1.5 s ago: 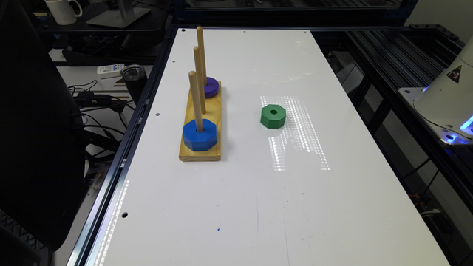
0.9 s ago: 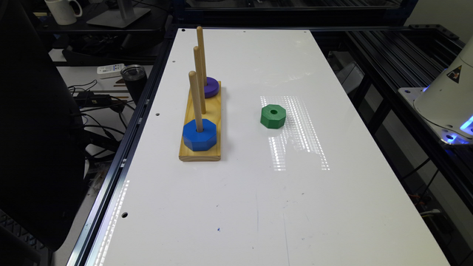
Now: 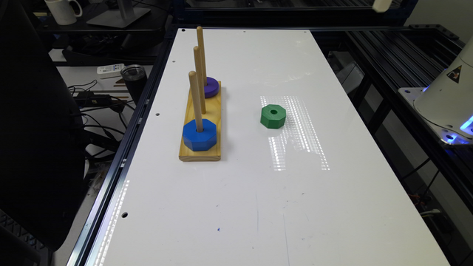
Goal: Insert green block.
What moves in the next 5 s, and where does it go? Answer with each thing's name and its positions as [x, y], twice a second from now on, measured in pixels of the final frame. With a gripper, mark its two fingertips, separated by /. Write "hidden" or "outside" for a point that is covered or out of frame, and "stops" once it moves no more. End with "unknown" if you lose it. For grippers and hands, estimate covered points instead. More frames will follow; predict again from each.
white robot gripper: [379, 10]/[358, 0] [347, 41]/[331, 26] [315, 72]/[304, 51] [292, 93]/[285, 69] [285, 100]/[278, 76] [283, 101]/[276, 77] [284, 102]/[277, 77] [279, 116]/[274, 92] [277, 126]/[272, 102] [275, 133]/[271, 109] [274, 132]/[271, 111]

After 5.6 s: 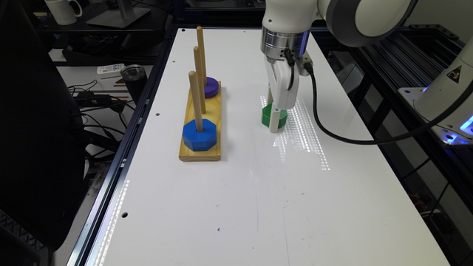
green octagonal block: [274, 116] [274, 116] [274, 116] [274, 116] [274, 113] [275, 103] [279, 85] [285, 63] [290, 43] [292, 34] [292, 28]
white robot gripper: [273, 132]/[271, 112] [273, 132]/[271, 112] [273, 132]/[271, 112] [273, 131]/[270, 111] [273, 128]/[270, 108] [273, 118]/[270, 98] [278, 100]/[273, 79] [284, 78]/[279, 58] [289, 59]/[282, 39] [290, 50]/[283, 30] [291, 44]/[284, 24]

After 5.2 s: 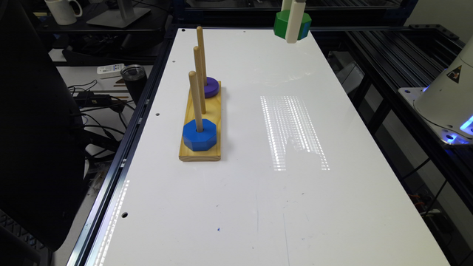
green octagonal block: [293, 25] [293, 26] [292, 26] [290, 27] [280, 31] [261, 39] [240, 47] [222, 53] [211, 57] stops
white robot gripper: [291, 41]/[284, 21] [291, 42]/[284, 22] [291, 43]/[283, 23] [289, 44]/[282, 24] [278, 48]/[272, 27] [258, 56]/[254, 34] [236, 65]/[234, 41] [218, 72]/[219, 47] [207, 77]/[209, 51] stops

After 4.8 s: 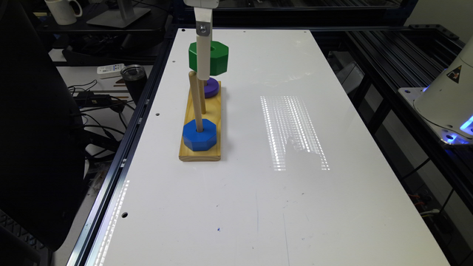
green octagonal block: [208, 58] [209, 58] [204, 58] [193, 58] [165, 65] [175, 72] [196, 61] [194, 57] [192, 64] stops
white robot gripper: [204, 78]/[207, 52] [204, 78]/[207, 53] [199, 77]/[202, 52] [187, 76]/[192, 51] [157, 85]/[167, 58] [169, 92]/[177, 65] [191, 81]/[196, 55] [188, 76]/[194, 51] [187, 83]/[192, 58] [186, 85]/[192, 60] [185, 86]/[191, 60]

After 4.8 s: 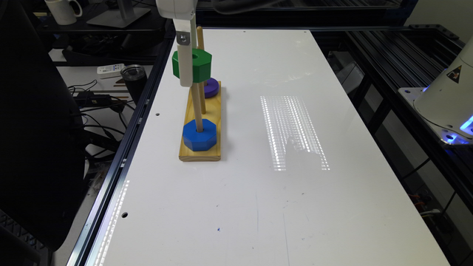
green octagonal block: [192, 66] [190, 67] [188, 68] [190, 70] [193, 72] [193, 73] [194, 74] [194, 76] [194, 79] stops
white robot gripper: [186, 86]/[192, 60] [183, 87]/[190, 61] [179, 88]/[187, 63] [181, 89]/[189, 64] [188, 92]/[194, 66] [188, 92]/[194, 67] [189, 93]/[195, 68] [189, 95]/[195, 69] [188, 99]/[194, 73] [188, 102]/[194, 76] [188, 103]/[194, 77]

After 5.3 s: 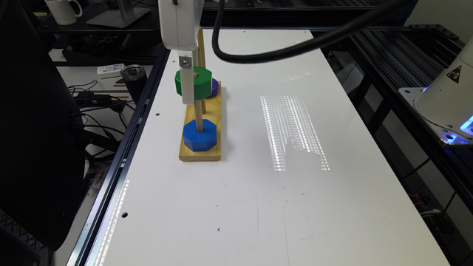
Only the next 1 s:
green octagonal block: [194, 83] [197, 109] [199, 125]

